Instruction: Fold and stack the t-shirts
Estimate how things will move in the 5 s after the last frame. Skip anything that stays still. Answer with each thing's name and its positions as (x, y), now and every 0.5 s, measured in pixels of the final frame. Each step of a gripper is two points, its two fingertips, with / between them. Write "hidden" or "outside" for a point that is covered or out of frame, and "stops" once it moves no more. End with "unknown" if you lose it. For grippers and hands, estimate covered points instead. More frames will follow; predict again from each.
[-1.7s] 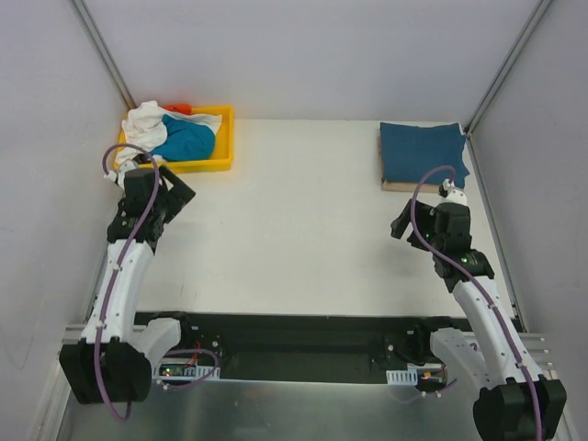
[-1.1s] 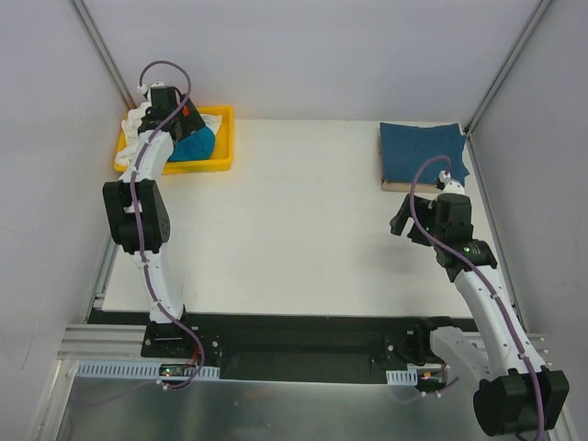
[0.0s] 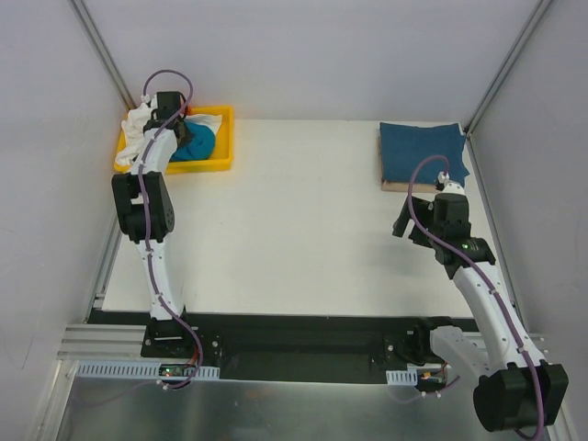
teal t-shirt: (187, 141) (217, 134) (247, 127) (279, 140) (315, 226) (315, 226) (315, 226) (310, 225) (314, 204) (338, 182) (339, 199)
robot's left gripper: (184, 142)/(185, 141) (182, 88)/(183, 88) (195, 44)/(196, 44) (273, 62)/(274, 62) (258, 195)/(288, 192) (239, 232)/(269, 225) (240, 256)/(267, 248) (240, 255)/(267, 247) (236, 239)/(262, 238) (239, 237)/(263, 240) (243, 243)/(266, 245)
robot's right gripper: (396, 224)/(426, 233) (394, 224)/(424, 233) (392, 223)/(422, 231) (393, 221)/(423, 230) (391, 225)/(421, 234) (367, 243)/(394, 246) (355, 265)/(371, 265) (352, 261)/(352, 261) (345, 182)/(345, 182) (347, 70)/(347, 70) (364, 58)/(365, 57)

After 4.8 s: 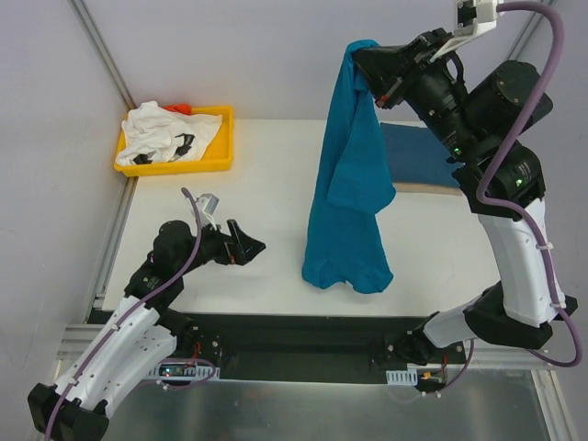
teal t-shirt: (350, 179) (325, 222) (330, 230) (331, 231) (329, 230) (317, 231) (304, 232) (314, 224) (297, 226) (319, 231) (312, 240)
robot's left gripper: (242, 240)/(264, 243) (246, 248)/(269, 247) (297, 272)/(321, 279) (334, 284)/(352, 291) (340, 284)/(341, 284) (319, 226)/(320, 227) (211, 195)/(212, 195) (175, 188)/(176, 188) (170, 190)/(171, 191) (201, 147)/(203, 147) (219, 152)/(252, 151)
robot's right gripper: (354, 49)/(354, 49) (383, 129)/(383, 129) (401, 200)/(401, 200) (406, 205)/(406, 205) (405, 206)/(405, 206) (417, 197)/(417, 197) (474, 182)/(474, 182) (480, 207)/(481, 207) (485, 211)/(486, 211) (466, 193)/(466, 193) (416, 181)/(448, 188)

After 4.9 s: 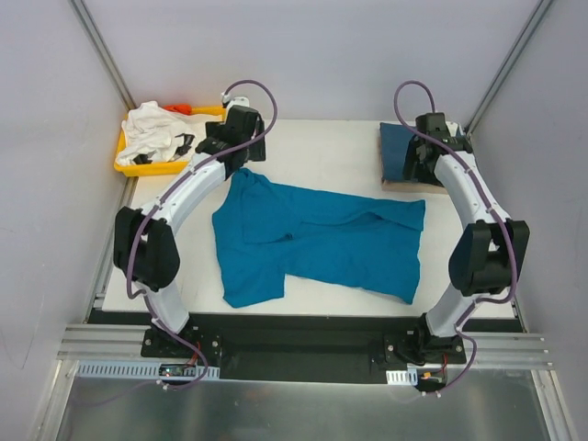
teal t-shirt: (312, 240) (313, 242) (313, 242) (313, 242) (313, 242) (313, 242) (313, 241) (313, 240) (314, 222) (316, 214) (315, 224)
robot's left gripper: (219, 151)/(252, 151) (215, 243)/(246, 235) (219, 301)/(240, 290) (232, 302)/(234, 301) (233, 292)/(234, 292) (233, 289)/(234, 289) (234, 289)/(234, 289) (234, 290)/(234, 290) (230, 236)/(230, 236) (173, 159)/(174, 159) (75, 165)/(76, 165)
robot's right gripper: (415, 181)/(447, 187) (412, 214)/(444, 225) (407, 218)/(439, 230) (407, 222)/(438, 234) (391, 272)/(422, 286) (386, 292)/(412, 311) (399, 296)/(411, 305) (399, 299)/(400, 299) (413, 220)/(413, 220) (474, 166)/(474, 166) (539, 174)/(539, 174)

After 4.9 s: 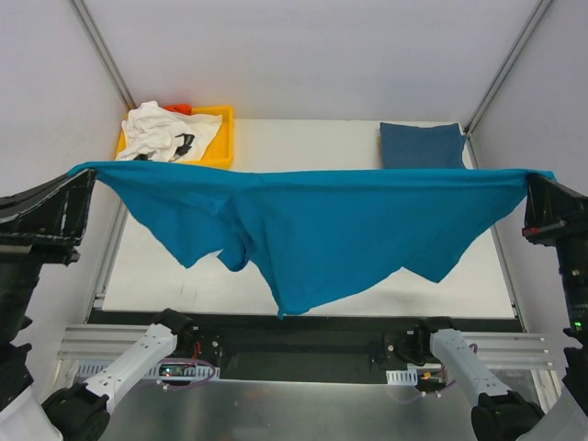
teal t-shirt: (317, 223) (301, 229) (307, 258) (310, 259) (311, 260) (311, 263) (311, 267) stops
robot's left gripper: (90, 160)/(91, 160) (79, 97)/(81, 97) (234, 155)/(235, 155) (251, 165)/(251, 164) (244, 194)/(244, 194) (238, 208)/(239, 207) (230, 219)/(230, 219) (232, 244)/(232, 243) (233, 247)/(234, 246) (240, 223)/(240, 222) (250, 204)/(250, 203)
robot's right gripper: (535, 170)/(535, 170) (514, 166)/(514, 166) (407, 201)/(407, 201) (400, 199)/(401, 199) (402, 199)/(403, 199) (405, 198)/(406, 199) (406, 197)/(407, 198) (411, 205)/(414, 206) (396, 214)/(425, 220) (349, 216)/(375, 218) (284, 249)/(307, 243)

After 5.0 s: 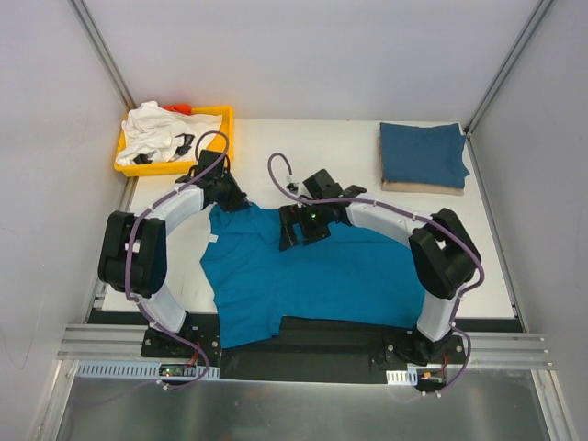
robot's left gripper: (250, 204)/(250, 204) (248, 209)/(249, 208) (248, 213)/(249, 212) (248, 215)/(249, 215) (247, 218)/(247, 218) (248, 214)/(248, 214) (249, 210)/(249, 209) (249, 210)/(249, 209) (246, 216)/(246, 216) (243, 245)/(243, 244) (242, 259)/(243, 259)
robot's right gripper: (281, 249)/(304, 244) (266, 246)/(280, 244) (265, 242)/(275, 242) (271, 240)/(272, 240) (269, 239)/(269, 239) (258, 233)/(268, 232) (267, 233)/(274, 232) (273, 232)/(273, 232) (271, 233)/(271, 233) (278, 251)/(278, 251) (282, 258)/(282, 258)

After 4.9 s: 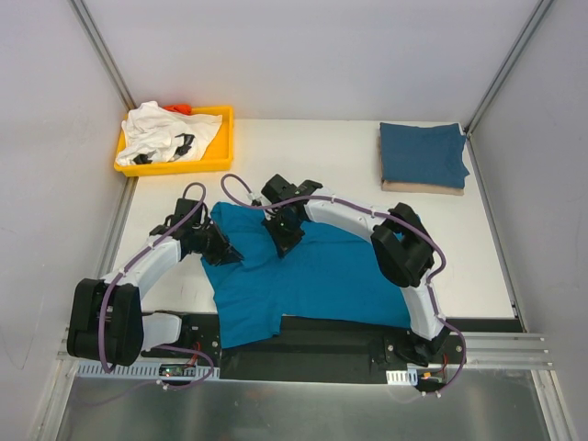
teal t-shirt: (311, 270) (311, 270) (311, 270) (311, 270) (308, 269) (305, 268) (302, 267) (300, 267) (295, 266) stops
robot's left gripper: (242, 257)/(242, 257) (240, 269)/(242, 266) (228, 264)/(249, 244) (241, 220)/(262, 201) (236, 218)/(255, 199) (233, 214)/(252, 195) (229, 213)/(247, 193) (227, 213)/(245, 193) (222, 211)/(242, 194) stops
robot's right gripper: (281, 257)/(281, 257) (283, 267)/(287, 264) (285, 261)/(308, 246) (389, 217)/(414, 232) (414, 207)/(436, 223) (396, 218)/(413, 227) (402, 228)/(406, 231) (406, 230)/(406, 230) (396, 232)/(407, 238) (381, 221)/(409, 228) (369, 217)/(395, 226)

